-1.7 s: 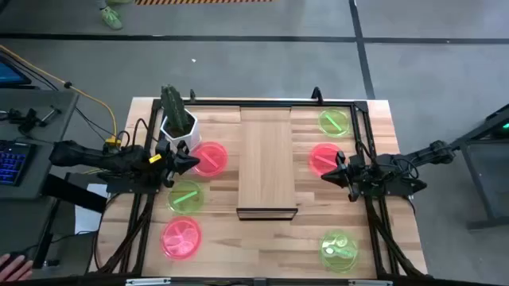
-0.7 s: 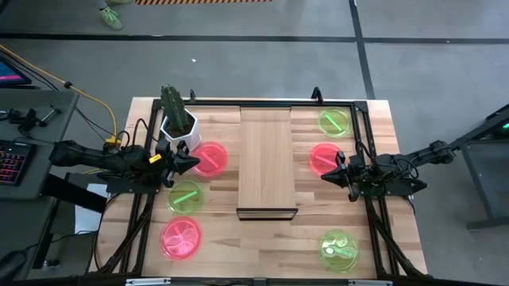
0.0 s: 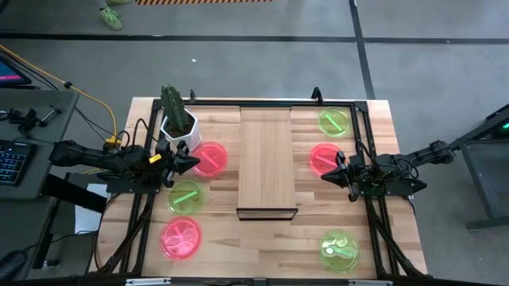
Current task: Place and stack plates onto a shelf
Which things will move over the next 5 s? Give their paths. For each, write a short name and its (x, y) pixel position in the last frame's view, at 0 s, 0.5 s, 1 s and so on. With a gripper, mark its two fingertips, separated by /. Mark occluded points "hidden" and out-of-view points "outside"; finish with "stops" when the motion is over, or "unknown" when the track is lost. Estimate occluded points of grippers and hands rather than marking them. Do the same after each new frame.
robot's right gripper: (322, 177)/(322, 177) (322, 177)/(322, 177) (322, 177)/(322, 177) (325, 167)/(325, 167) (343, 125)/(342, 125) (337, 124)/(345, 127) (340, 132)/(346, 137) (339, 133)/(344, 137) (337, 133)/(343, 138) (337, 131)/(342, 136) (337, 135)/(342, 140)

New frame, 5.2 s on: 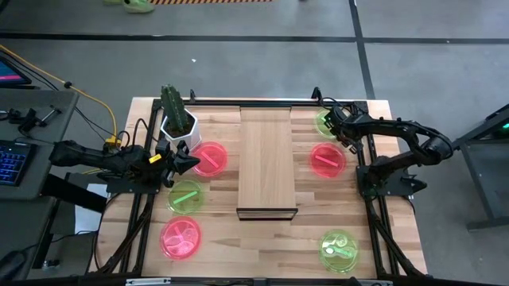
translucent green plate: (330, 123) (327, 125) (314, 123) (300, 120) (287, 118) (278, 123) (269, 127) stops
robot's left gripper: (200, 161)/(200, 161) (200, 161)/(200, 161) (200, 161)/(200, 161) (200, 161)/(200, 161) (200, 161)/(200, 161) (200, 161)/(200, 161) (200, 161)/(200, 161) (200, 161)/(200, 161) (200, 161)/(200, 161) (200, 161)/(200, 161) (193, 147)/(193, 147)
robot's right gripper: (337, 135)/(342, 139) (339, 136)/(340, 136) (344, 117)/(344, 117) (344, 96)/(344, 96) (308, 115)/(308, 115) (288, 128)/(288, 128) (287, 124)/(287, 124) (287, 124)/(287, 124) (285, 121)/(289, 122) (291, 136)/(292, 134) (291, 153)/(292, 149)

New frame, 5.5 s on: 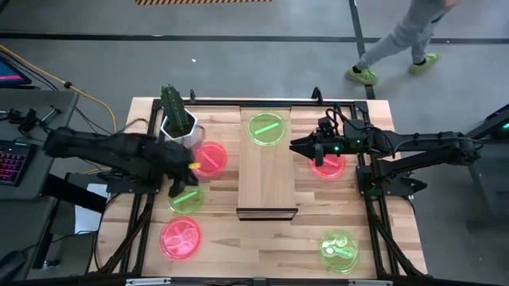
translucent green plate: (185, 197) (185, 197) (185, 197) (185, 197) (187, 202) (193, 188) (243, 136) (267, 123) (268, 128) stops
stack of pink plates: (181, 238) (181, 238) (181, 238) (181, 238) (181, 247) stops
robot's left gripper: (198, 184)/(198, 187) (205, 191)/(199, 199) (208, 186)/(202, 192) (203, 191)/(200, 194) (199, 187)/(199, 187) (195, 170)/(195, 170) (233, 111)/(233, 111) (251, 114)/(251, 114) (251, 115)/(251, 115) (250, 112)/(253, 114) (251, 102)/(256, 105)
robot's right gripper: (291, 147)/(292, 144) (291, 148)/(292, 144) (291, 147)/(292, 143) (291, 147)/(292, 143) (291, 147)/(292, 143) (291, 147)/(292, 143) (290, 139)/(291, 135) (292, 134)/(292, 130) stops

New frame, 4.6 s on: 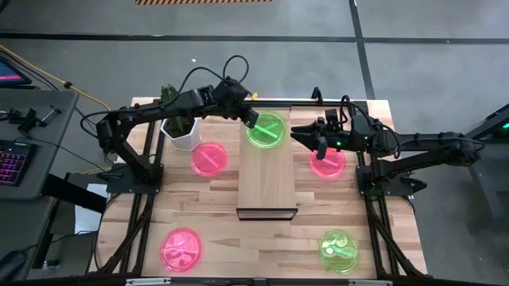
robot's left gripper: (251, 110)/(255, 112) (250, 102)/(254, 106) (235, 130)/(236, 136) stops
robot's right gripper: (292, 134)/(292, 130) (292, 131)/(293, 127) (292, 130)/(293, 126) (314, 175)/(318, 171) (318, 176)/(324, 173) (315, 175)/(321, 170) (319, 173)/(321, 172) (324, 167)/(324, 167) (323, 144)/(323, 144) (318, 165)/(320, 164) (310, 173)/(318, 169)

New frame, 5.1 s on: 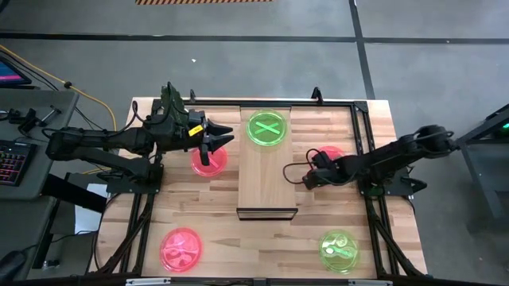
translucent pink plate: (330, 164) (329, 163) (327, 162) (319, 159) (317, 162) (317, 162) (317, 162) (316, 155) (311, 151) stops
robot's right gripper: (311, 173)/(319, 168) (315, 173)/(322, 170) (315, 168)/(315, 168) (317, 149)/(317, 149) (322, 151)/(322, 151) (334, 153)/(343, 156) (331, 157)/(340, 161) (332, 159)/(332, 159) (330, 153)/(330, 153) (332, 146)/(332, 146) (326, 141)/(331, 145)

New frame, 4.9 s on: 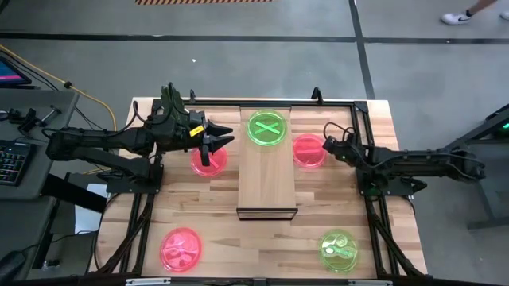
translucent pink plate: (309, 151) (309, 151) (308, 150) (304, 148) (302, 146) (308, 131) (318, 106) (305, 120) (278, 160) (270, 169) (270, 169)
robot's right gripper: (327, 145)/(331, 148) (321, 140)/(327, 142) (317, 143)/(323, 144) (319, 147)/(320, 147) (315, 141)/(315, 141) (325, 134)/(325, 134) (337, 116)/(337, 116) (326, 103)/(326, 103) (292, 151)/(292, 151) (287, 158)/(287, 158) (288, 159)/(288, 159)

